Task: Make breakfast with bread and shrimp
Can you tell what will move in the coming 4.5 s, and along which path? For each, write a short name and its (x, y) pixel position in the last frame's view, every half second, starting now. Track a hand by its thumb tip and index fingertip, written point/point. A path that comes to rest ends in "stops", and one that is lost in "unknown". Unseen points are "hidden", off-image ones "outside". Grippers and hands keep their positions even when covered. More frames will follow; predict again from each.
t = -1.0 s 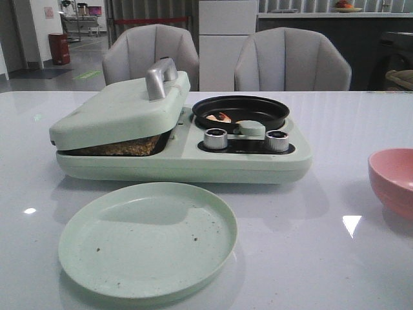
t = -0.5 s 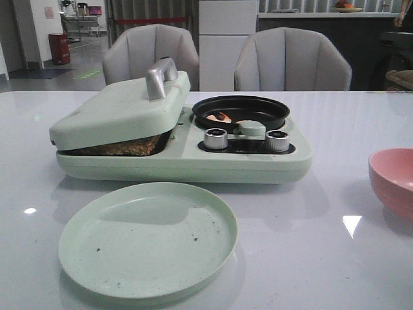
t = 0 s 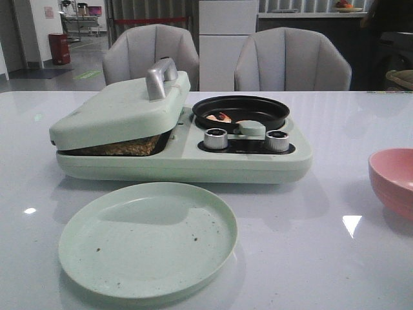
beige office chair: hidden hidden (369, 63) (326, 66) (282, 68) (251, 70) (240, 71) (236, 71) stops
hand on the left: (365, 26)/(361, 28) (325, 29)/(321, 30) (283, 32)/(278, 34) (243, 33)/(238, 36) (203, 34)/(198, 37) (161, 37)/(157, 41) (117, 44)/(112, 48) (108, 78)/(104, 84) outside outside
hand on the right: outside (398, 24)/(403, 26) (352, 23)/(357, 25) (309, 25)/(314, 27) (265, 27)/(271, 30) (232, 28)/(239, 32) (218, 30)/(225, 34) (168, 23)/(176, 26) (144, 24)/(147, 28) (142, 24)/(143, 29)

